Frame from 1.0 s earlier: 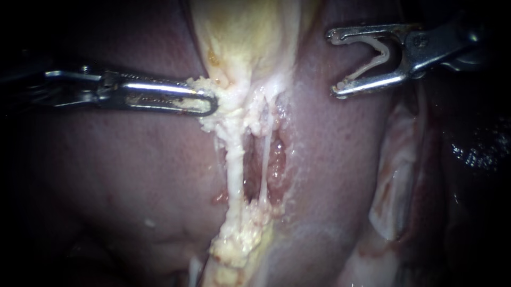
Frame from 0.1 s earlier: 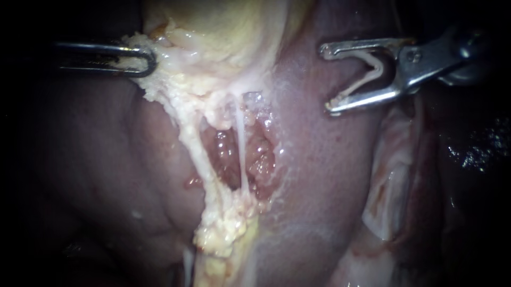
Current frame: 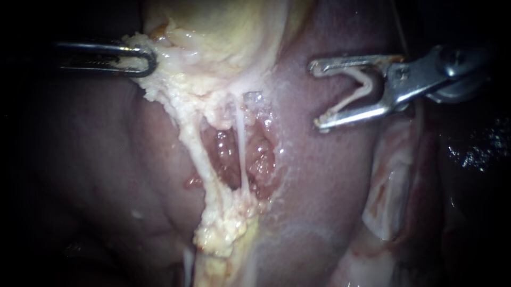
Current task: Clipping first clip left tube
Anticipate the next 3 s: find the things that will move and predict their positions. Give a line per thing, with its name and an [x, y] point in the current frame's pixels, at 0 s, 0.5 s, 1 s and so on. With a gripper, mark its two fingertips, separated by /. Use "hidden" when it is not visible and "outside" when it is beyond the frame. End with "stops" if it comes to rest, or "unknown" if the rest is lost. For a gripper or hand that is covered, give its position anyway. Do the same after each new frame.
white surgical clip: [346, 92] [284, 164] [247, 189] [227, 195] [204, 217] [197, 232] [195, 234]
right gripper: [310, 68]/[316, 125] [252, 140]/[258, 193] [221, 169]/[224, 218] [202, 175]/[202, 223] [173, 197]/[179, 246] [167, 214]/[172, 258] [165, 228]/[168, 247]

